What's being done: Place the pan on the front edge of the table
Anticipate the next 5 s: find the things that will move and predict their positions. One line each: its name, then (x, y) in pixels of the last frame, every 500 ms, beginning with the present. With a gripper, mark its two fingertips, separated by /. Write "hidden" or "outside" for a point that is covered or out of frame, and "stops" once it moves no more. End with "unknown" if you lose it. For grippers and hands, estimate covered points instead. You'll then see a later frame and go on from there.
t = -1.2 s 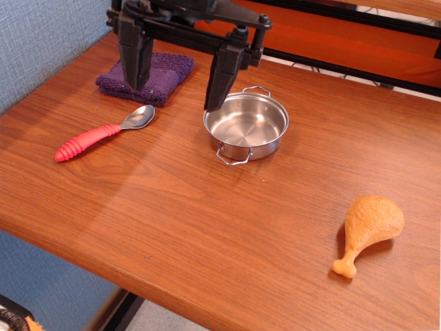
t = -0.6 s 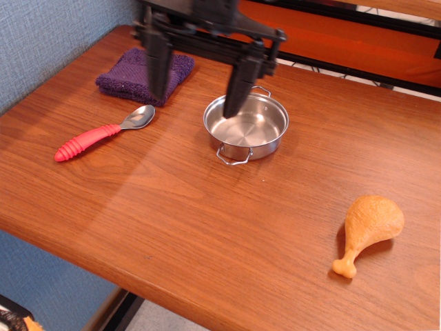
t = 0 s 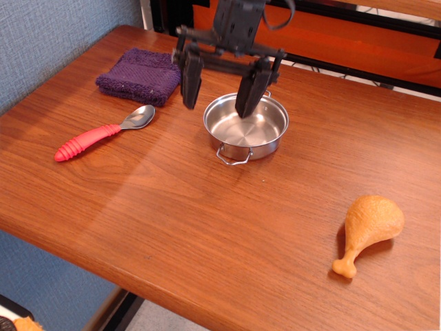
small steel pan: (246, 127) (246, 127) (246, 126) (246, 125) (247, 124) (233, 119) (184, 154) (147, 180) (133, 187) (132, 188) (123, 196)
black robot gripper: (189, 108)/(243, 117) (193, 128)/(237, 129) (197, 132)/(230, 132) (201, 137)/(224, 134) (205, 141)/(217, 136) (190, 134)/(202, 127) (139, 176)/(152, 166) (104, 210)/(117, 198) (95, 223)/(107, 208) (94, 228)/(109, 211) (82, 225)/(116, 200)

